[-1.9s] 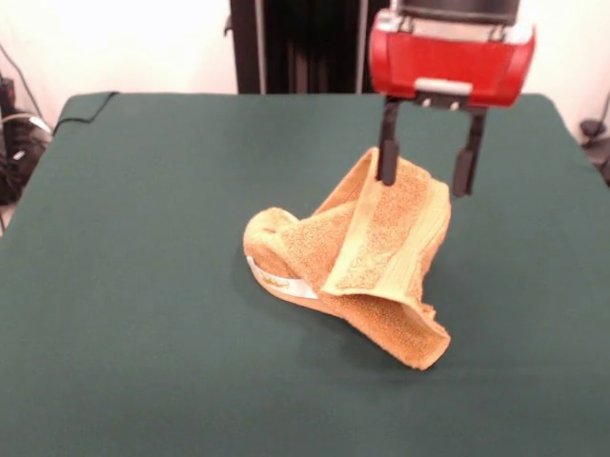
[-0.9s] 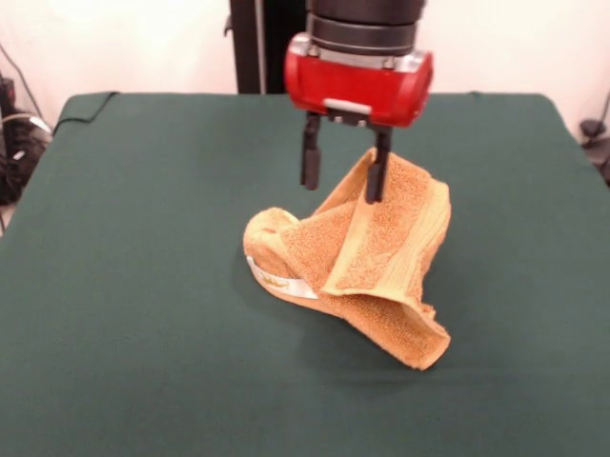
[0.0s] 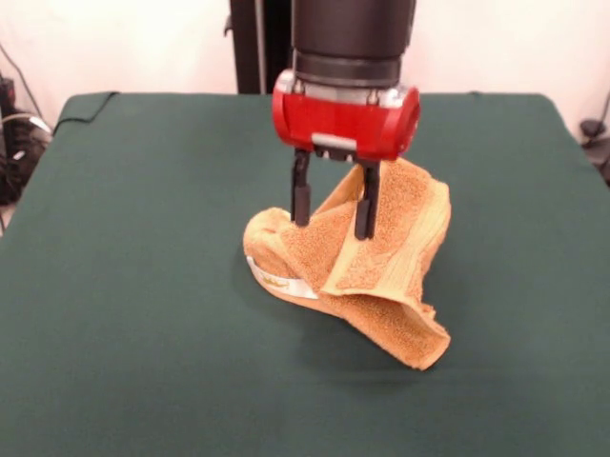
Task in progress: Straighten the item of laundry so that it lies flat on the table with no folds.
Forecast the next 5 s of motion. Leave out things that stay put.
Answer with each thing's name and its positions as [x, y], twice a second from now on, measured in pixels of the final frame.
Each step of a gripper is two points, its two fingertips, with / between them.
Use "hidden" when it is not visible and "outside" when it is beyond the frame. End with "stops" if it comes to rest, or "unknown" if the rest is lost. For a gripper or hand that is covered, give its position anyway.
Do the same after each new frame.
orange towel: [360, 255] [360, 257] [384, 259] [399, 261] [399, 261] [399, 261] [399, 261] [399, 261] [399, 261] [402, 262] [408, 264]
red and black robot gripper: [300, 224]/[363, 238] [316, 281]/[373, 295] [381, 277]/[436, 289] [425, 267]/[481, 279] [435, 246]/[487, 261] [462, 223]/[482, 229] [473, 224]/[489, 228] [403, 263]/[422, 271] [318, 297]/[360, 320] [318, 306]/[364, 330] [349, 303]/[398, 325]

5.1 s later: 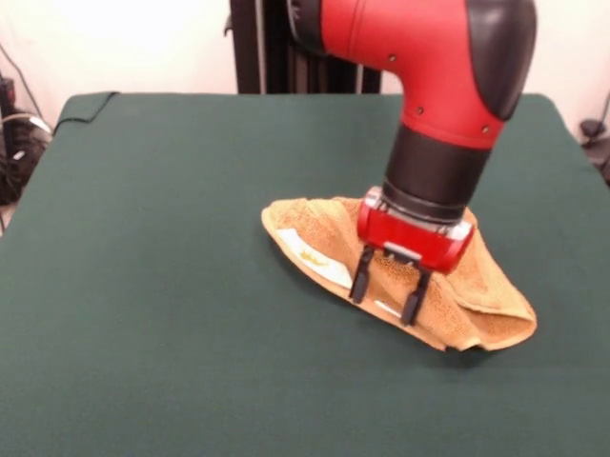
red and black robot gripper: [356, 302]/[406, 324] [385, 282]/[441, 303] [379, 269]/[439, 291] [323, 275]/[379, 300] [351, 288]/[409, 311] [387, 291]/[447, 312] [412, 294]/[476, 314] [433, 297]/[495, 312] [408, 236]/[466, 247] [360, 188]/[417, 198] [360, 178]/[417, 186]

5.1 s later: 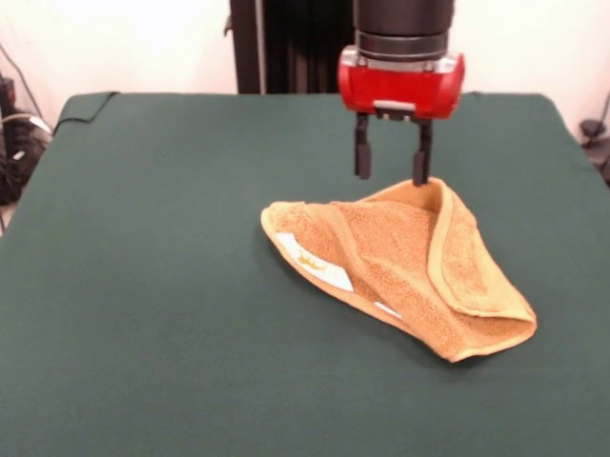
orange towel: [411, 266] [411, 266] [411, 266] [411, 266] [412, 266] [412, 265] [414, 259] [424, 245] [435, 232] [456, 229] [492, 233]
red and black robot gripper: [362, 177]/[419, 185] [395, 176]/[453, 181] [410, 190]/[467, 195] [432, 228]/[481, 232] [440, 247]/[469, 250] [444, 245]/[462, 247] [452, 218]/[471, 220] [471, 177]/[492, 179] [492, 151]/[515, 152] [525, 150]/[548, 152] [577, 168]/[600, 170]

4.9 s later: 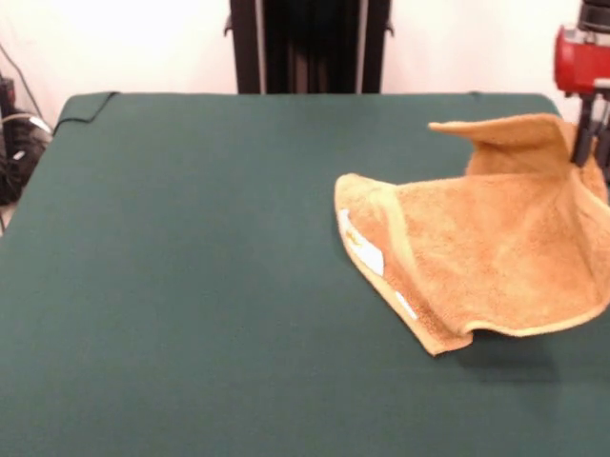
orange towel: [493, 232] [488, 242] [489, 245] [513, 250] [540, 259] [544, 266] stops
red and black robot gripper: [578, 165]/[600, 168] [572, 193]/[595, 196] [560, 202]/[582, 206] outside outside outside outside [383, 121]/[444, 136] [178, 44]/[216, 55] outside outside

